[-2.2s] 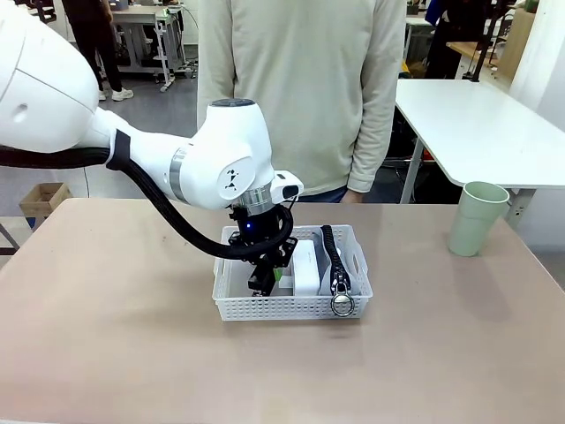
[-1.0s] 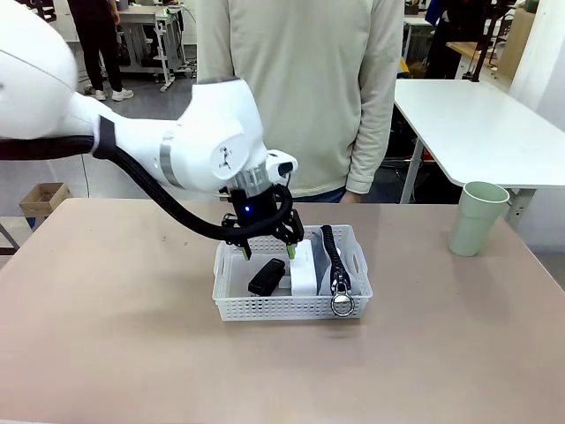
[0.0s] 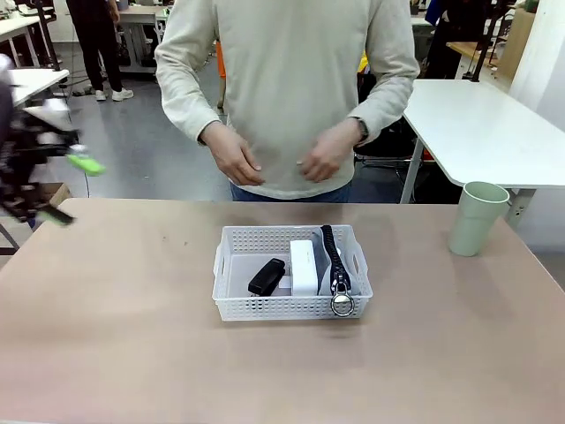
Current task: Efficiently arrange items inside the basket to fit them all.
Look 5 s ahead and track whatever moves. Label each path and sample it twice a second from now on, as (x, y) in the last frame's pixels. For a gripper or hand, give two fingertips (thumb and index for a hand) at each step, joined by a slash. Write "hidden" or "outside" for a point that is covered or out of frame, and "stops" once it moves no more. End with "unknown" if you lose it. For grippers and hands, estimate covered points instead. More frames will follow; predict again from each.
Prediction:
black stapler: (267, 277) (277, 276) (285, 276) stops
hand on the left: (260, 169)/(262, 183) (272, 226)/(273, 244) (276, 255)/(275, 274) (247, 191)/(243, 202) (220, 208)/(215, 219) outside outside outside outside outside outside
hand on the right: (299, 163)/(304, 176) (287, 211)/(293, 221) (279, 233)/(284, 243) (294, 179)/(296, 191) (323, 208)/(328, 219) (319, 207)/(324, 219) (315, 207)/(320, 218) (322, 208)/(328, 219) (342, 208)/(347, 220) stops
robot's left gripper: (88, 174)/(65, 222) (0, 203)/(11, 254) (13, 180)/(19, 233) stops
robot's right gripper: outside outside outside outside outside outside outside (533, 248)/(521, 262) (500, 246)/(490, 261) (498, 252)/(488, 266) (489, 238)/(480, 255)

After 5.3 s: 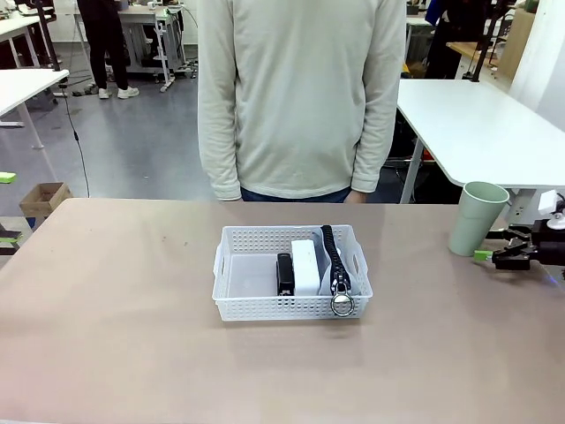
light green cup: (477, 218) (477, 218) (477, 218) (477, 218) (476, 218) (475, 219) (473, 219) (490, 219) (511, 218) (516, 214) (426, 191)
robot's right gripper: (484, 237)/(475, 255) (470, 236)/(463, 254) (464, 226)/(460, 244) (468, 214)/(466, 232) (469, 211)/(468, 226) (461, 210)/(461, 215) (461, 209)/(460, 217) (483, 200)/(486, 214) (506, 209)/(518, 220) (505, 208)/(519, 219) (417, 177)/(436, 178)

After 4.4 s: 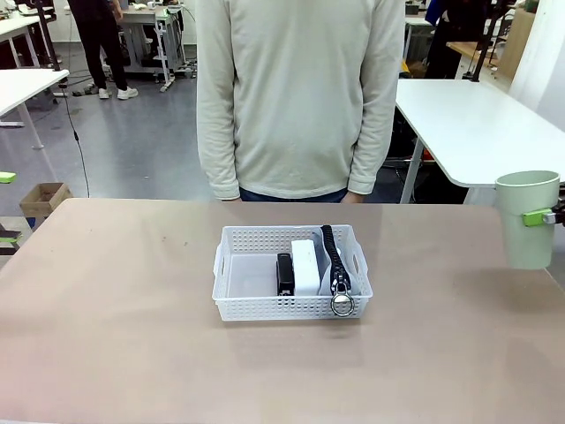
light green cup: (528, 218) (454, 195) (331, 180) (290, 188) (281, 201) (266, 220) (255, 232) (252, 251) (257, 260) (252, 269) (255, 271)
robot's right gripper: (507, 208)/(520, 219) (442, 184)/(462, 191) (298, 184)/(299, 164) (274, 193)/(269, 171) (275, 199)/(247, 185) (284, 226)/(244, 217) (269, 228)/(226, 224) (274, 245)/(235, 243) (277, 254)/(240, 252) (271, 265)/(234, 263) (274, 265)/(237, 264)

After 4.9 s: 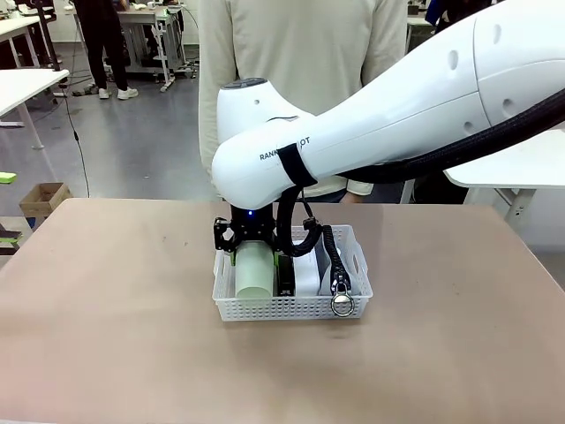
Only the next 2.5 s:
robot's right gripper: (274, 265)/(236, 264) (278, 267)/(237, 266) (275, 270)/(233, 268) (272, 261)/(229, 258) (311, 191)/(268, 170) (395, 183)/(382, 139)

